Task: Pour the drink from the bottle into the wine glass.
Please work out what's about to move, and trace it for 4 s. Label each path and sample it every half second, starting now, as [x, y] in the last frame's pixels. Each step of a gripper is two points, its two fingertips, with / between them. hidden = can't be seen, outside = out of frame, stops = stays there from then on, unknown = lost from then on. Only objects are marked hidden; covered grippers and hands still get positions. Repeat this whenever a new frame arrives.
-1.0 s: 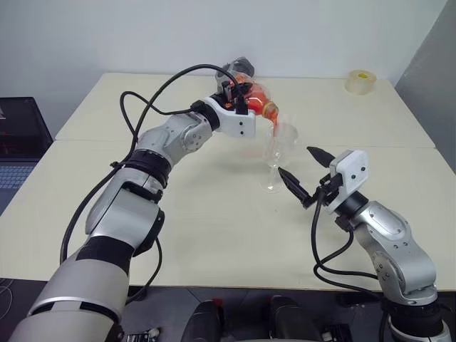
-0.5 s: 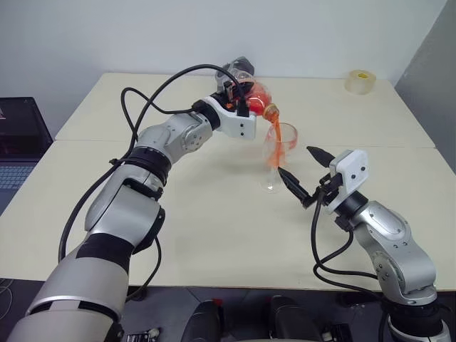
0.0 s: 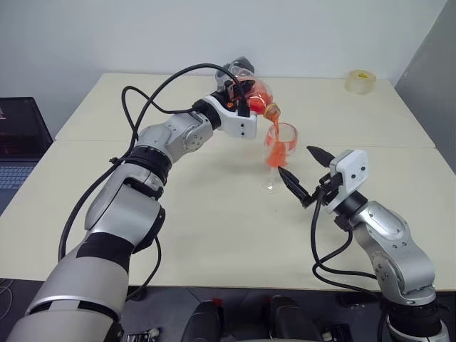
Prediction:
clear plastic bottle of red drink: [252, 93] [254, 89] [254, 91] [255, 93] [255, 94] [234, 97] [174, 135] [171, 140] [170, 140]
left gripper: [255, 81]/[251, 105] [255, 76]/[252, 101] [256, 78]/[252, 103] [256, 78]/[253, 103] [257, 78]/[254, 103] [222, 90]/[241, 106] [159, 135]/[183, 137] [151, 145]/[181, 146] [126, 165]/[172, 165]
right gripper: [278, 167]/[306, 147] [278, 167]/[306, 147] [278, 166]/[306, 146] [278, 165]/[306, 145] [278, 165]/[306, 145] [270, 181]/[293, 157] [253, 199]/[271, 168] [253, 194]/[271, 166] [290, 193]/[315, 177]

